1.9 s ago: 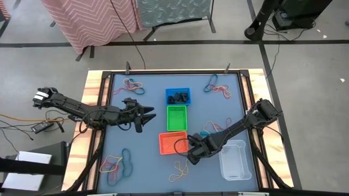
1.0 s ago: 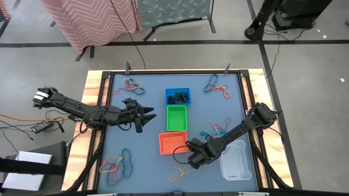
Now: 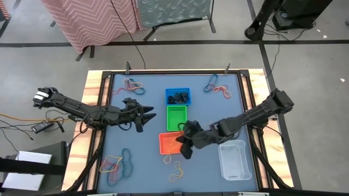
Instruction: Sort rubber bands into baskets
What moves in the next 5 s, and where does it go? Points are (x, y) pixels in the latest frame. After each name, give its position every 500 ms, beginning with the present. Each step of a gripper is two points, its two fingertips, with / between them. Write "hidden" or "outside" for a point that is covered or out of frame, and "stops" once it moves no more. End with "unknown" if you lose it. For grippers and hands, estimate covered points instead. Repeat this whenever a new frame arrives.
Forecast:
yellow rubber band: (170, 152) (173, 145) (175, 144) (174, 145) (173, 145) (174, 145) (174, 146) stops
yellow rubber band: (176, 172) (176, 172) (176, 172) (176, 172) (176, 172) (176, 172) (176, 172) (176, 172) (183, 170) (176, 149) (176, 149)
robot's left gripper: (154, 108)/(156, 114) (154, 108)/(156, 114) (154, 108)/(156, 114) (154, 108)/(156, 114) (158, 120)/(158, 127) (154, 141)/(153, 150) (150, 139)/(151, 148) (150, 139)/(151, 148) (153, 135)/(155, 143) (157, 131)/(158, 139) (157, 129)/(158, 136)
robot's right gripper: (177, 140)/(177, 140) (178, 131)/(178, 131) (175, 132)/(175, 132) (175, 140)/(176, 139) (178, 157)/(180, 149) (184, 176)/(183, 166) (177, 174)/(177, 165) (180, 174)/(180, 169) (183, 169)/(183, 169) (177, 148)/(177, 148) (177, 150)/(178, 145)

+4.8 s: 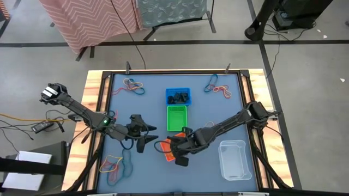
yellow rubber band: (211, 130) (211, 130) (211, 130) (211, 130) (211, 130) (211, 130) (211, 130) (211, 130) (208, 129) (197, 140) (185, 149)
robot's left gripper: (157, 129)/(158, 137) (155, 134)/(157, 142) (161, 155)/(161, 155) (167, 145)/(167, 145) (168, 143)/(168, 143) (160, 138)/(160, 138) (155, 129)/(155, 129) (155, 129)/(155, 129) (155, 129)/(155, 129) (156, 127)/(156, 127) (157, 125)/(157, 125)
robot's right gripper: (178, 149)/(178, 147) (190, 145)/(192, 137) (199, 147)/(199, 147) (194, 152)/(194, 152) (193, 147)/(193, 147) (207, 132)/(207, 132) (202, 128)/(205, 126) (202, 126)/(208, 125) (205, 125)/(206, 125) (180, 128)/(180, 128) (180, 138)/(180, 138)

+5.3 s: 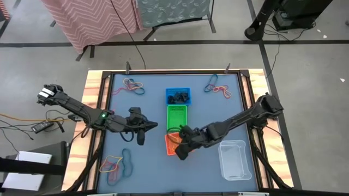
robot's left gripper: (158, 124)/(158, 125) (157, 123)/(157, 123) (157, 122)/(157, 122) (157, 125)/(157, 125) (132, 162)/(131, 167) (117, 153)/(118, 158) (113, 154)/(113, 159) (114, 149)/(113, 156) (112, 148)/(111, 154) (112, 153)/(112, 155) (115, 155)/(115, 155)
robot's right gripper: (180, 145)/(180, 145) (185, 154)/(185, 154) (178, 149)/(178, 148) (177, 146)/(180, 141) (184, 131)/(189, 123) (185, 133)/(190, 125) (185, 132)/(190, 125) (185, 131)/(190, 124) stops

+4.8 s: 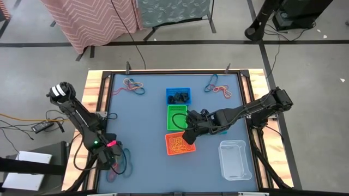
yellow rubber band: (110, 161) (110, 161) hidden hidden hidden hidden hidden hidden hidden hidden (180, 144)
robot's left gripper: (112, 155)/(112, 155) (115, 154)/(115, 154) (115, 158)/(117, 161) (119, 162)/(123, 163) (117, 159)/(122, 161) (114, 161)/(119, 162) (116, 159)/(120, 161) (118, 158)/(120, 159) (122, 163)/(122, 163) (143, 135)/(143, 135) (180, 143)/(180, 143)
robot's right gripper: (185, 130)/(190, 123) (185, 129)/(190, 122) (185, 130)/(190, 122) (185, 129)/(190, 122) (187, 130)/(192, 123) (186, 130)/(192, 123) (185, 129)/(191, 122) (185, 129)/(191, 122) (182, 131)/(188, 124) (184, 125)/(188, 117) (193, 112)/(198, 105)

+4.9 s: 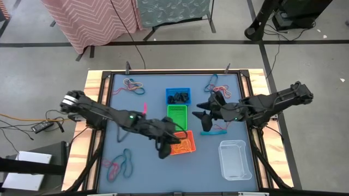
yellow rubber band: (222, 91) (222, 91) (222, 91) hidden hidden (222, 91) (222, 91) hidden (203, 96) (182, 134) (180, 143)
robot's left gripper: (180, 143)/(180, 143) (182, 140)/(182, 140) (177, 137)/(178, 142) (154, 101)/(157, 107) (154, 103)/(156, 105) (161, 82)/(164, 83) (163, 70)/(164, 72) (157, 63)/(159, 65) stops
robot's right gripper: (192, 113)/(197, 106) (193, 113)/(197, 106) (194, 112)/(200, 105) (215, 102)/(222, 101) (214, 87)/(220, 89) (215, 90)/(220, 91) (214, 91)/(217, 93) (214, 91)/(214, 92) (202, 93)/(202, 93) (185, 132)/(185, 132) (182, 137)/(182, 137)

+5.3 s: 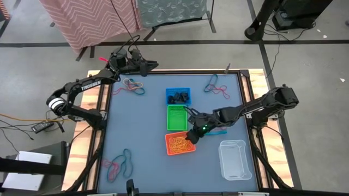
yellow rubber band: (133, 84) (133, 84) (133, 84) (133, 84) (133, 84) (133, 84) hidden hidden hidden hidden (181, 144)
robot's left gripper: (157, 62)/(159, 64) (155, 70)/(157, 72) (139, 87)/(143, 89) (142, 81)/(146, 83) (141, 86)/(145, 88) (145, 85)/(146, 85) (147, 72)/(147, 72) (161, 84)/(161, 84) (179, 106)/(179, 106) (185, 134)/(185, 134) (184, 141)/(185, 142)
robot's right gripper: (185, 140)/(186, 139) (182, 135)/(184, 130) (180, 110)/(183, 106) (180, 110)/(183, 106) (180, 109)/(183, 104) (179, 107)/(183, 103) (180, 106)/(183, 102) (180, 101)/(184, 98) (186, 88)/(189, 83) (190, 88)/(193, 83) (192, 103)/(195, 98)

